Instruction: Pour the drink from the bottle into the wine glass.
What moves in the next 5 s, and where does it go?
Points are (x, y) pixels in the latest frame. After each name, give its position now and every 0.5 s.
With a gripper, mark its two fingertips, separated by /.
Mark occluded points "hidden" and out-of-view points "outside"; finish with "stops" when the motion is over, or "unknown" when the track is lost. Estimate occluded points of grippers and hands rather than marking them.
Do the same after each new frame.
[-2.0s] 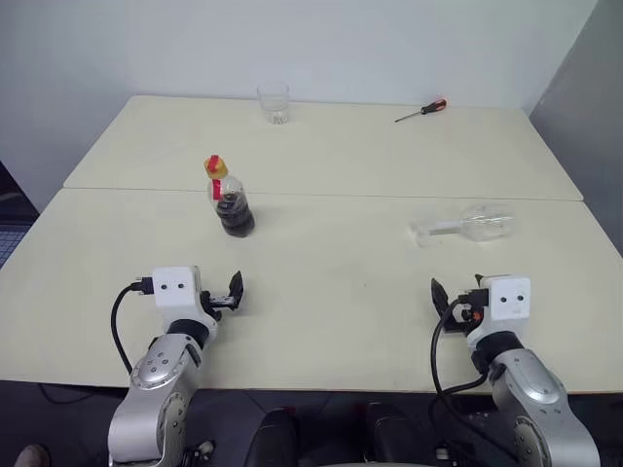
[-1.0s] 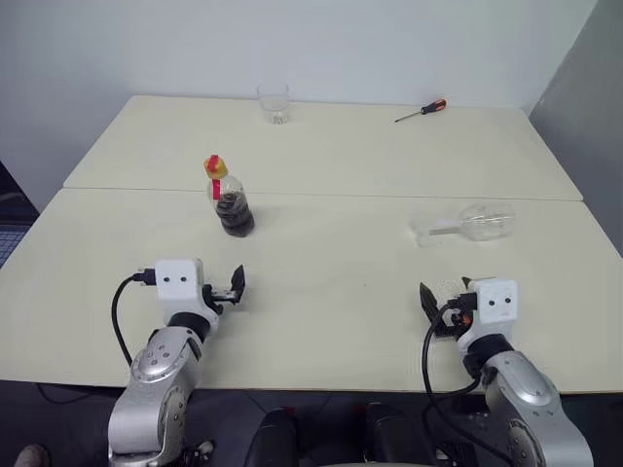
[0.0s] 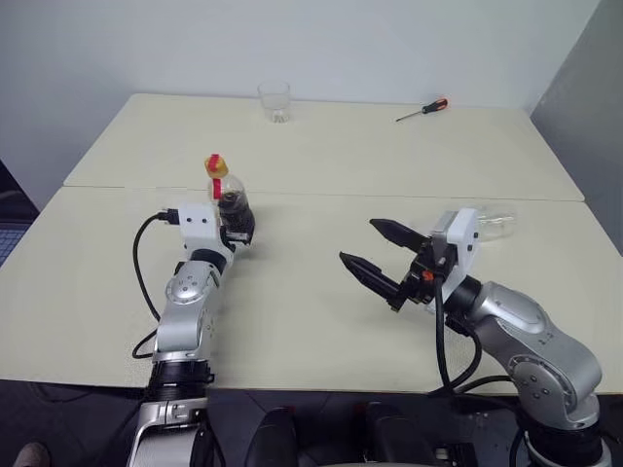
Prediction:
plastic bottle of dark drink: (230, 199) (230, 199) (232, 199) (237, 199) (251, 201) (282, 207) (305, 210) (313, 212) (321, 213) (328, 220) (335, 233)
yellow bottle cap with red tape: (215, 165) (215, 165) (218, 165) (224, 165) (240, 167) (277, 171) (304, 173) (313, 174) (322, 175) (328, 177) (329, 183)
left gripper: (204, 213)/(252, 213) (208, 201)/(255, 201) (213, 194)/(256, 193) (219, 192)/(257, 191) (237, 193)/(271, 196) (278, 195)/(307, 209) (307, 198)/(332, 217) (318, 201)/(340, 220) (329, 203)/(347, 224) (338, 209)/(355, 230) (352, 221)/(368, 245)
right gripper: (340, 253)/(370, 220) (337, 252)/(367, 221) (338, 246)/(368, 215) (340, 239)/(370, 211) (338, 223)/(370, 196) (332, 193)/(365, 166) (318, 171)/(349, 146) (311, 171)/(336, 152) (305, 172)/(323, 157) (305, 174)/(315, 162) (306, 187)/(310, 167)

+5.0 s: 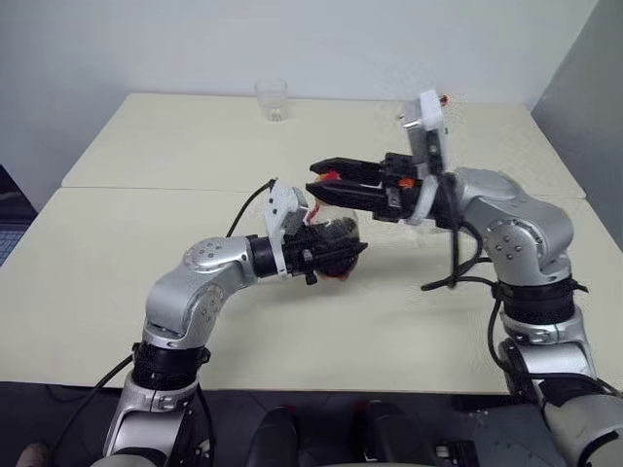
plastic bottle of dark drink: (335, 233) (341, 250) (336, 230) (326, 217) (321, 209) (323, 210) (326, 211) (329, 231) (332, 251) (334, 267) (330, 263)
yellow bottle cap with red tape: (329, 183) (335, 198) (328, 176) (320, 169) (315, 166) (320, 167) (326, 167) (332, 177) (337, 188) (342, 196) (335, 196)
left gripper: (352, 221)/(368, 245) (361, 239)/(376, 266) (358, 223)/(374, 248) (339, 208)/(358, 229) (328, 199)/(349, 218) (330, 200)/(351, 220) (334, 201)/(354, 222) (345, 223)/(360, 247) (355, 245)/(366, 273) (364, 263)/(372, 292) (360, 259)/(368, 288)
right gripper: (306, 187)/(310, 167) (313, 205)/(311, 183) (319, 223)/(319, 182) (307, 189)/(329, 156) (292, 155)/(329, 131) (288, 159)/(318, 141) (292, 160)/(309, 150) (299, 171)/(307, 159) (305, 182)/(305, 169) (310, 190)/(303, 175) (305, 184)/(301, 164)

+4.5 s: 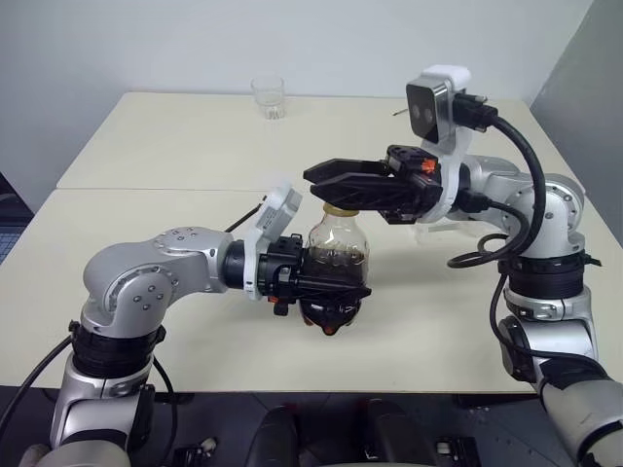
plastic bottle of dark drink: (334, 267) (330, 263) (327, 260) (317, 251) (310, 239) (303, 228) (305, 226) (309, 224) (303, 217) stops
yellow bottle cap with red tape: (342, 196) (335, 196) (328, 196) (318, 194) (311, 190) (305, 186) (309, 183) (313, 179) (305, 173) (305, 169) (306, 168)
left gripper: (364, 263)/(372, 292) (360, 259)/(368, 288) (356, 256)/(364, 284) (339, 245)/(351, 271) (325, 231)/(340, 254) (311, 217)/(329, 237) (313, 216)/(332, 237) (316, 214)/(335, 235) (311, 210)/(330, 230) stops
right gripper: (310, 190)/(303, 175) (305, 184)/(301, 164) (301, 178)/(300, 154) (297, 175)/(307, 150) (285, 177)/(307, 153) (273, 179)/(308, 156) (284, 174)/(318, 152) (295, 173)/(327, 149) (330, 174)/(361, 152) (311, 185)/(339, 159) (279, 163)/(313, 139)

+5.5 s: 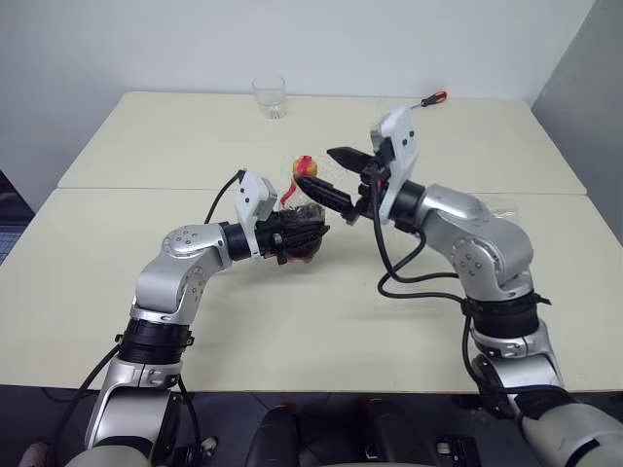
plastic bottle of dark drink: (304, 213) (303, 213) (304, 210) (303, 211) (303, 212) (303, 212) (298, 226) (300, 227) (285, 222) (228, 203) (171, 185)
yellow bottle cap with red tape: (305, 167) (305, 167) (306, 163) (305, 163) (305, 163) (305, 161) (370, 179) (413, 264) (425, 281) hidden hidden
left gripper: (311, 206)/(330, 227) (311, 206)/(330, 227) (311, 203)/(331, 224) (311, 204)/(331, 224) (311, 205)/(330, 225) (311, 205)/(330, 226) (304, 216)/(326, 236) (305, 215)/(331, 235) (287, 211)/(314, 228) (220, 195)/(253, 204) (153, 179)/(192, 179)
right gripper: (295, 178)/(326, 151) (314, 181)/(345, 155) (315, 190)/(340, 168) (304, 177)/(327, 159) (295, 169)/(315, 154) (288, 162)/(306, 151) (354, 182)/(373, 169) (399, 261)/(421, 251) (395, 268)/(425, 255) (357, 256)/(386, 231) (318, 244)/(347, 207)

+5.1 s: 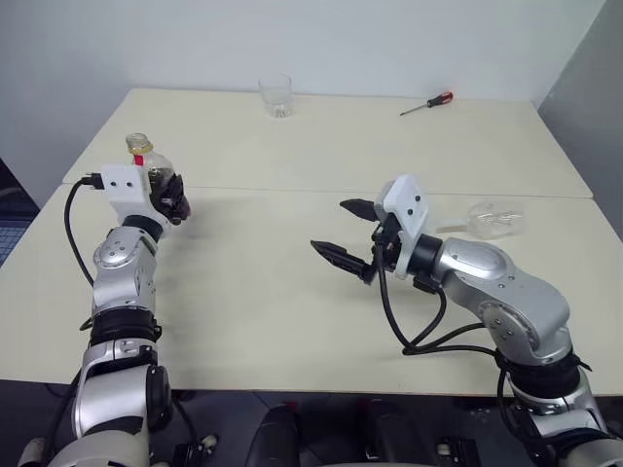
plastic bottle of dark drink: (160, 181) (175, 198) (176, 202) (178, 202) (182, 200) (172, 204) stops
clear wine glass: (474, 222) (469, 221) (469, 221) (470, 221) (472, 223) (464, 220) (464, 220) (464, 220) (464, 220) (459, 212) (390, 185)
left gripper: (139, 176)/(180, 174) (155, 191)/(195, 189) (144, 200)/(197, 198) (162, 223)/(212, 224) (227, 244)/(267, 258) (301, 248)/(331, 280) (300, 252)/(328, 285) (299, 242)/(327, 276) (301, 238)/(330, 272) (304, 237)/(332, 271) (274, 250)/(307, 278)
right gripper: (311, 241)/(340, 202) (305, 236)/(336, 199) (307, 235)/(338, 201) (320, 243)/(352, 211) (350, 256)/(384, 229) (420, 220)/(445, 238) (468, 215)/(477, 238) (428, 204)/(441, 231) (435, 192)/(444, 222) (426, 204)/(433, 217) (367, 194)/(374, 200)

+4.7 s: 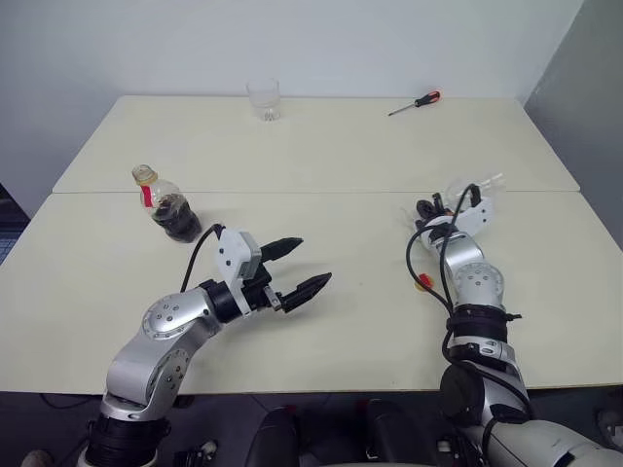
clear wine glass: (455, 202) (348, 174) (308, 189) (319, 198) (324, 204) (327, 204) (324, 204) (328, 205) stops
left gripper: (304, 239)/(332, 273) (254, 257)/(291, 282) (213, 279)/(257, 298) (222, 260)/(267, 279) (227, 253)/(271, 272) (216, 259)/(260, 275) (191, 251)/(237, 256) (162, 227)/(214, 232) (151, 207)/(203, 212) (150, 199)/(202, 201) (153, 192)/(205, 192)
right gripper: (421, 202)/(427, 214) (331, 188)/(338, 191) (303, 208)/(312, 206) (303, 220)/(324, 212) (298, 230)/(330, 217) (326, 254)/(357, 233) (365, 284)/(392, 249) (355, 295)/(381, 253) (353, 297)/(379, 252) (355, 295)/(381, 250) (355, 288)/(383, 247)

